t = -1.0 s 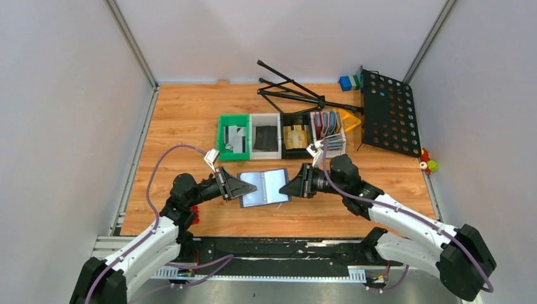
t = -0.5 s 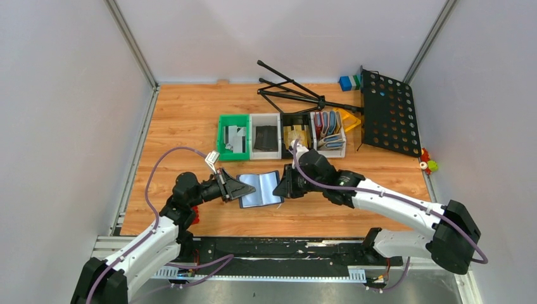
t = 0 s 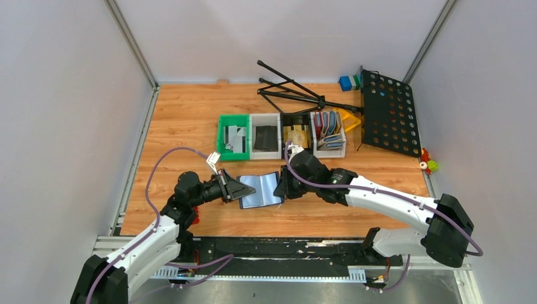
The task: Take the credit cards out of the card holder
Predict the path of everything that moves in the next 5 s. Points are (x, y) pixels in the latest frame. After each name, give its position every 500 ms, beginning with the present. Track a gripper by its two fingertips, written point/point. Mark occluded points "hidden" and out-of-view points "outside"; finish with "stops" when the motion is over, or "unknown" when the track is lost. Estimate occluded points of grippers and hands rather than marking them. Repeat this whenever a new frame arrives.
dark blue card holder: (260, 191) (262, 198) (265, 201) (264, 202) (262, 204) (260, 207) (264, 206) (267, 204) (271, 202) stops
robot's left gripper: (254, 190)/(255, 190) (257, 197)/(257, 196) (260, 201)/(260, 201) (266, 202)/(269, 202) (249, 198)/(258, 198) (250, 208)/(250, 208) (257, 203)/(261, 203) (227, 192)/(244, 193) (215, 169)/(238, 172) (185, 155)/(210, 153) (169, 160)/(192, 154)
robot's right gripper: (276, 193)/(276, 193) (275, 196)/(283, 194) (274, 201)/(284, 201) (266, 198)/(274, 196) (260, 201)/(266, 201) (254, 197)/(258, 197) (260, 200)/(262, 200) (266, 198)/(267, 198) (289, 163)/(308, 157) (361, 142)/(387, 151) (357, 155)/(382, 159)

